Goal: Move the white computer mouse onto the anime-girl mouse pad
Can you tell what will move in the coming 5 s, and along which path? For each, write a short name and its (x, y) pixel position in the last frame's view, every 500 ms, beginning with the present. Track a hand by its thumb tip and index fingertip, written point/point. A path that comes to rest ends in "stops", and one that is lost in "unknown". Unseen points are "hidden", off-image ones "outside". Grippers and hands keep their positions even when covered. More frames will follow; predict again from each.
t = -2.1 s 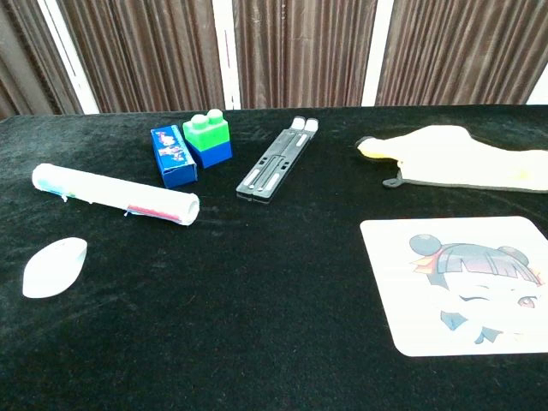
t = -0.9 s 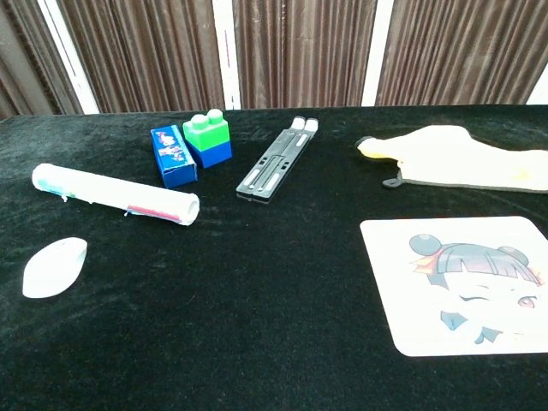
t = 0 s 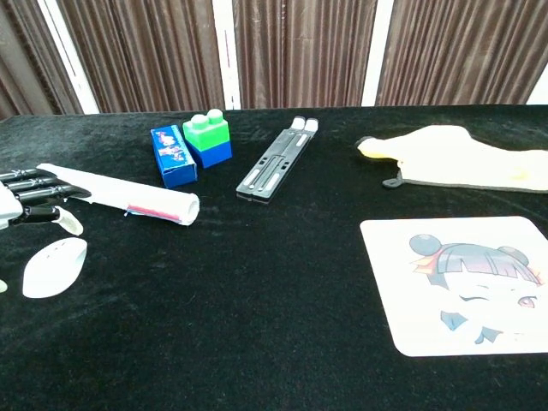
white computer mouse: (54, 268) (54, 268) (61, 264) (55, 265) (78, 255) (124, 234) (208, 212) (293, 215) (321, 236) (322, 234) (328, 231)
left robot hand: (5, 287)/(80, 232) (21, 286)/(94, 236) (31, 294)/(100, 252) (25, 284)/(86, 249) (54, 268)/(106, 238) (102, 248)/(150, 219) (189, 226)/(232, 200) (275, 231)/(314, 204) (302, 249)/(342, 226) (297, 241)/(351, 208) (267, 221)/(340, 164)

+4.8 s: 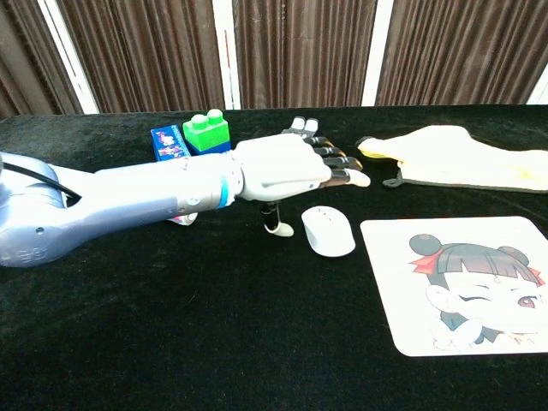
left robot hand: (292, 232)/(368, 182) (230, 204)/(297, 137) (48, 154)/(77, 83) outside outside outside outside outside outside outside outside
right robot hand: outside outside outside outside (492, 183)/(455, 88) (437, 198)/(396, 115) (409, 224)/(365, 148) (393, 234)/(348, 165) (375, 240)/(333, 171) (361, 245)/(321, 176) (354, 245)/(314, 177)

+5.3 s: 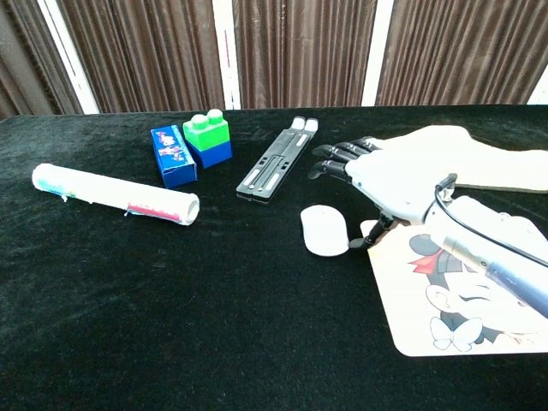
white computer mouse: (325, 230) (317, 228) (310, 225) (309, 222) (311, 220) (312, 223) (328, 220) (370, 213) (414, 233) (445, 256) (458, 265)
right robot hand: (350, 245)/(310, 177) (334, 244)/(295, 176) (319, 244)/(281, 179) (315, 244)/(277, 191) (319, 241)/(290, 199) (324, 243)/(296, 207) (342, 240)/(312, 204) (385, 236)/(350, 200) (431, 255)/(389, 223) (467, 268)/(418, 243) (484, 272)/(431, 253)

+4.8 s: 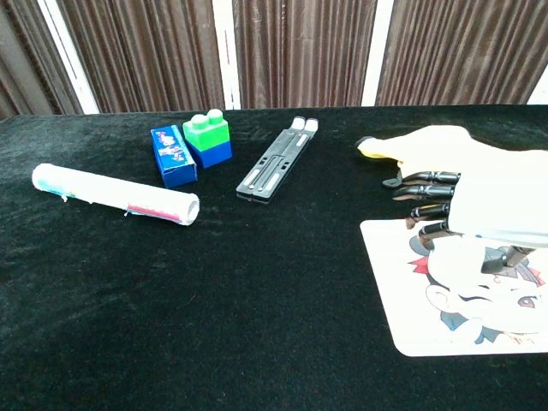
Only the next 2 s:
right robot hand: (482, 269)/(430, 248) (486, 277)/(432, 259) (497, 266)/(432, 248) (522, 235)/(456, 209) (546, 184)/(509, 144)

